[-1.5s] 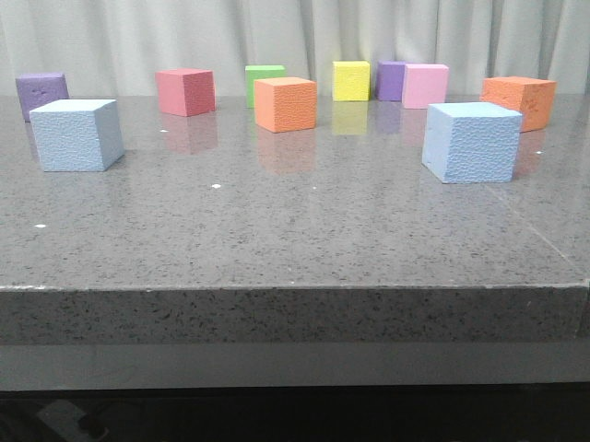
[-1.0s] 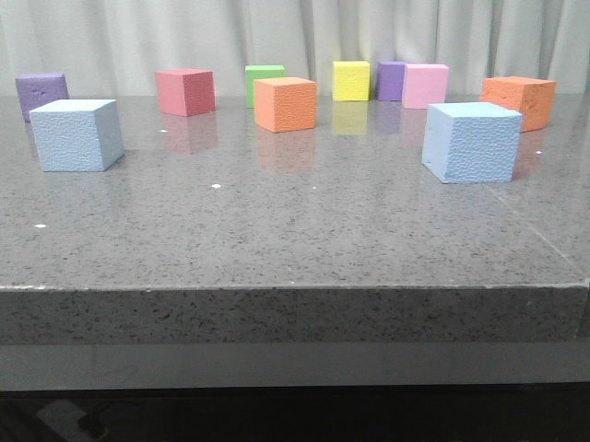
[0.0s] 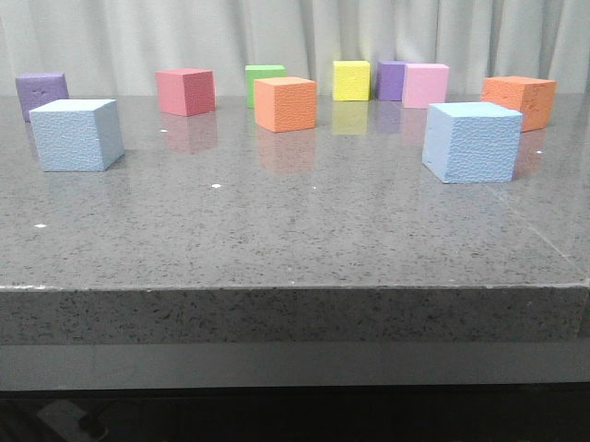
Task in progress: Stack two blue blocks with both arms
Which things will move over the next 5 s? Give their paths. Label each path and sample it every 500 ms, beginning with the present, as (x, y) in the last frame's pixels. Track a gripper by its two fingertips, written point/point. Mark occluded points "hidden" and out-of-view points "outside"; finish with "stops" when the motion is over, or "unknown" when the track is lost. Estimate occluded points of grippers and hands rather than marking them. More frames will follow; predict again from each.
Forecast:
light blue foam block: (472, 142) (472, 142) (472, 142) (472, 142) (472, 142) (472, 142) (472, 142) (472, 142) (472, 142) (472, 142) (446, 125)
robot's right gripper: outside outside outside outside outside outside outside (469, 41)/(540, 38) (439, 86)/(503, 90) (435, 118)/(486, 121) (425, 110)/(477, 112)

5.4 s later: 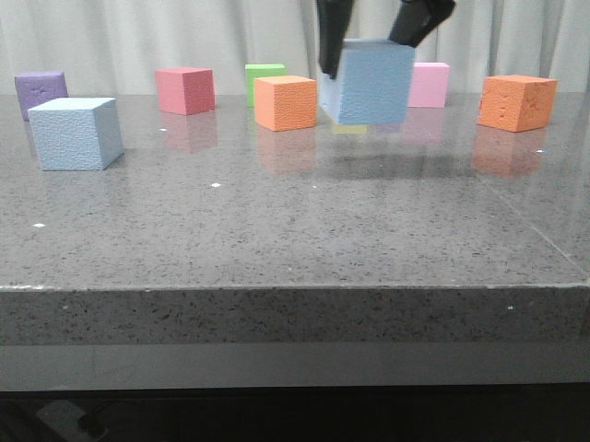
light blue foam block: (366, 82) (324, 108) (322, 121) (319, 133) (318, 138) stops
robot's left gripper: outside outside outside outside outside outside outside outside outside outside/(61, 0) (42, 90)/(103, 93)
robot's right gripper: (329, 56)/(382, 60) (289, 85)/(341, 84) (284, 116)/(337, 117) (287, 16)/(345, 17) outside outside outside outside stops

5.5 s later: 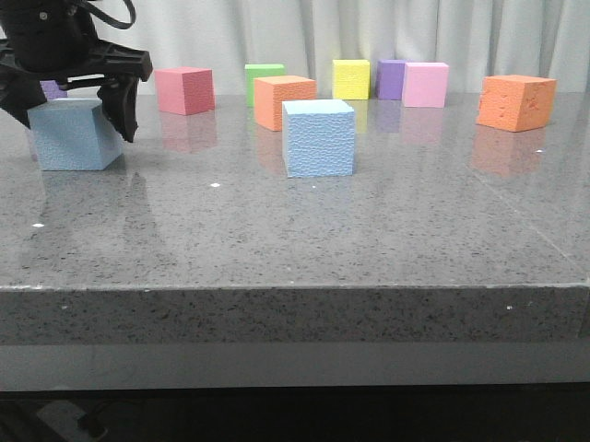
light blue foam block: (77, 134) (79, 132) (91, 53) (269, 4) (300, 39) (319, 67) (319, 72) stops
robot's left gripper: (56, 132)/(114, 134) (63, 134)/(107, 136) (78, 53)/(119, 58) outside/(279, 2) (312, 7)/(326, 28) (316, 59)/(328, 80) (316, 58)/(328, 81) (313, 37)/(327, 65) outside outside outside

